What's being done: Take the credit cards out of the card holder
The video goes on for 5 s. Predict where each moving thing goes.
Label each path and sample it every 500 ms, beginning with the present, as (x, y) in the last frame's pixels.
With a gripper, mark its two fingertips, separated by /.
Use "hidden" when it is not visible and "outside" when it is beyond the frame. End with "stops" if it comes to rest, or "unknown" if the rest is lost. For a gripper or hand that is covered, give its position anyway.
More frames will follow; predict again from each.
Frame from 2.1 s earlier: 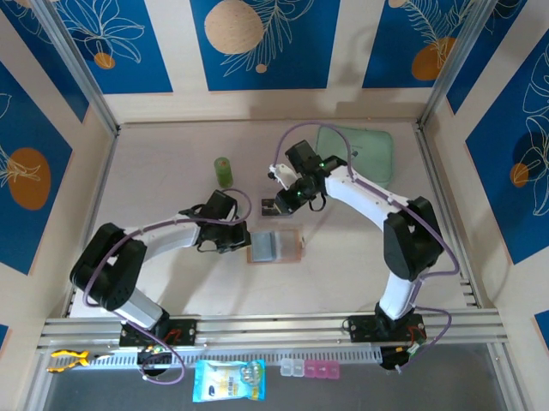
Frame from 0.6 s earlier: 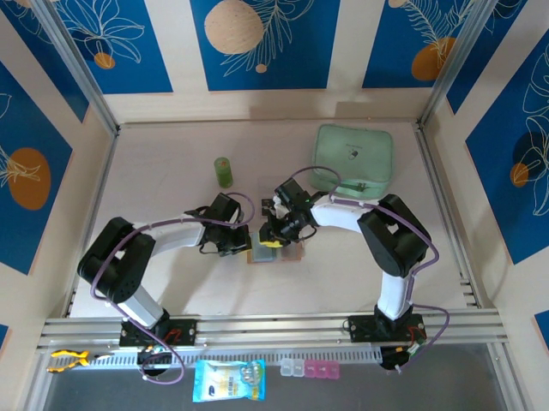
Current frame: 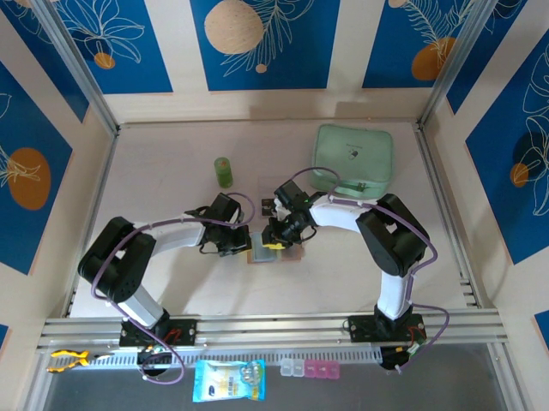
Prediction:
robot's left gripper: (249, 249)/(250, 249) (249, 249)/(250, 249) (248, 249)/(249, 249) (250, 245)/(253, 244) (257, 244)/(263, 242) (260, 246)/(264, 245) (262, 247)/(265, 245) (265, 241)/(270, 239) (274, 238)/(285, 234) (283, 241)/(294, 238) (283, 243)/(294, 239)
robot's right gripper: (265, 245)/(271, 246) (268, 245)/(274, 246) (269, 245)/(275, 246) (272, 245)/(277, 247) (273, 244)/(278, 247) (272, 244)/(278, 247) (272, 244)/(277, 246) (277, 235)/(283, 238) (294, 224)/(300, 227) (305, 224)/(312, 227) (305, 226)/(312, 229)

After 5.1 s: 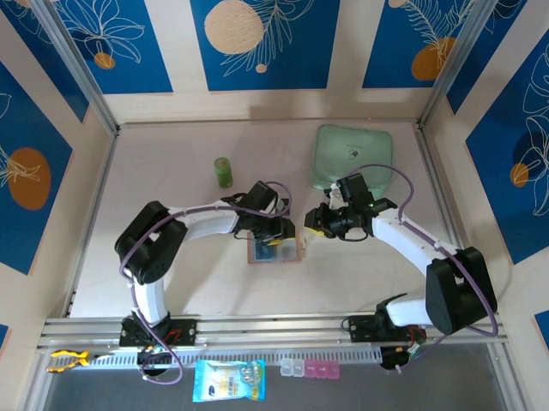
robot's left gripper: (282, 241)/(293, 238) (260, 234)/(270, 231) (250, 241)/(254, 239) (251, 244)/(254, 243) (251, 246)/(253, 245) (251, 246)/(253, 245) (251, 246)/(253, 245) (251, 246)/(253, 245) (251, 246)/(253, 245) (250, 246)/(252, 246) (255, 241)/(257, 241)
robot's right gripper: (305, 226)/(311, 229) (289, 234)/(296, 237) (274, 237)/(280, 239) (271, 239)/(277, 241) (270, 241)/(276, 243) (270, 243)/(275, 245) (267, 244)/(273, 246) (269, 245)/(274, 246) (269, 245)/(274, 246) (273, 245)/(279, 246) (272, 239)/(278, 240)

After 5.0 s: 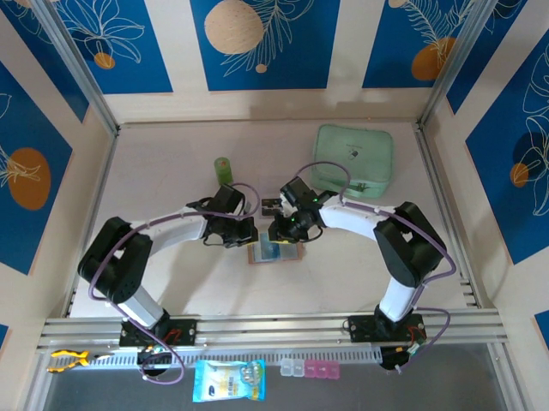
blue credit card: (270, 246) (270, 246) (270, 246) (270, 246) (273, 244) (276, 242) (283, 239) (283, 229) (283, 216) (282, 198) (279, 186)
robot's left gripper: (256, 241)/(257, 241) (260, 247)/(260, 247) (260, 247)/(260, 247) (260, 247)/(260, 247) (260, 247)/(260, 247) (260, 247)/(260, 246) (260, 246)/(260, 246) (259, 240)/(259, 240) (251, 239)/(251, 239) (242, 232)/(243, 232) (239, 234)/(239, 233)
robot's right gripper: (272, 239)/(278, 240) (277, 239)/(282, 240) (276, 241)/(281, 242) (274, 243)/(279, 244) (275, 244)/(278, 244) (280, 240)/(281, 240) (287, 238)/(288, 238) (288, 227)/(289, 227) (290, 219)/(291, 219) (287, 193)/(287, 192) (283, 183)/(283, 183)

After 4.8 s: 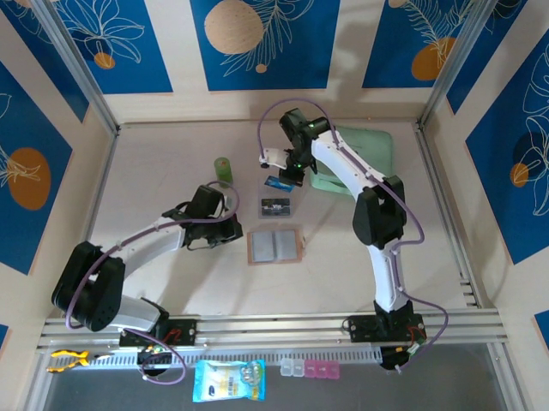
robot's left gripper: (240, 234)/(241, 234) (237, 233)/(238, 233) (236, 233)/(236, 232) (236, 234)/(236, 234) (236, 234)/(236, 234) (238, 235)/(239, 234) (245, 239)/(246, 238) (251, 246)/(252, 246) stops
robot's right gripper: (284, 182)/(285, 181) (283, 188)/(283, 188) (282, 192)/(282, 187) (279, 184)/(280, 180) (278, 185)/(279, 180) (276, 184)/(278, 179) (275, 205)/(278, 202) (274, 231)/(278, 230) (266, 241)/(272, 242) stops

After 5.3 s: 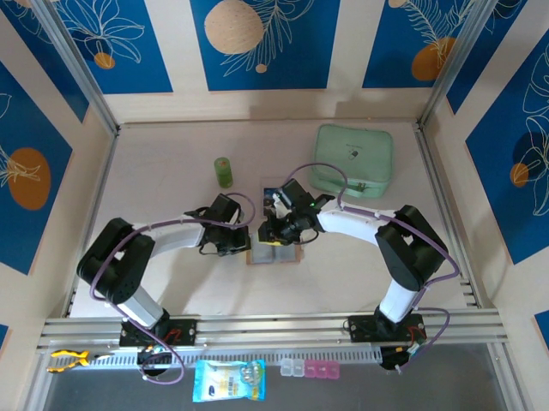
robot's left gripper: (248, 249)/(249, 249) (247, 249)/(247, 249) (246, 249)/(247, 249) (246, 248)/(246, 248) (245, 248)/(245, 248) (244, 241)/(250, 239) (252, 242)/(259, 239) (257, 242)/(262, 240) (267, 240)/(270, 239) (278, 241)/(284, 239) (278, 238)/(285, 235)
robot's right gripper: (261, 240)/(268, 241) (259, 245)/(267, 246) (260, 247)/(267, 249) (264, 246)/(271, 247) (269, 246)/(275, 247) (269, 247)/(275, 248) (269, 247)/(275, 248) (271, 246)/(276, 247) (280, 232)/(286, 233) (289, 231)/(295, 233) (290, 231)/(296, 233)

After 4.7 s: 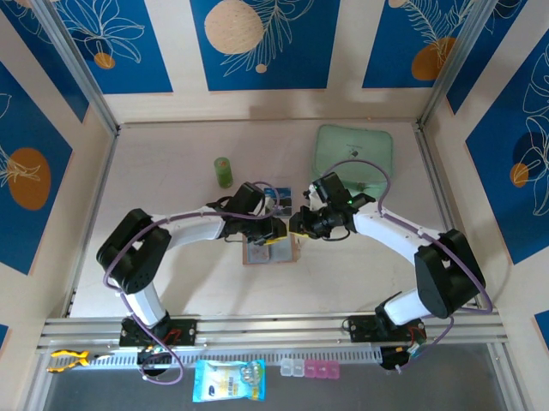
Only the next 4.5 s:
robot's left gripper: (279, 239)/(287, 236) (272, 236)/(277, 234) (251, 240)/(253, 239) (249, 244)/(250, 243) (248, 245)/(249, 245) (248, 245)/(249, 245) (247, 245)/(249, 245) (247, 246)/(248, 245) (248, 246)/(250, 245) (251, 249)/(252, 248)
robot's right gripper: (291, 230)/(297, 232) (286, 236)/(291, 238) (272, 240)/(278, 242) (266, 242)/(272, 243) stops

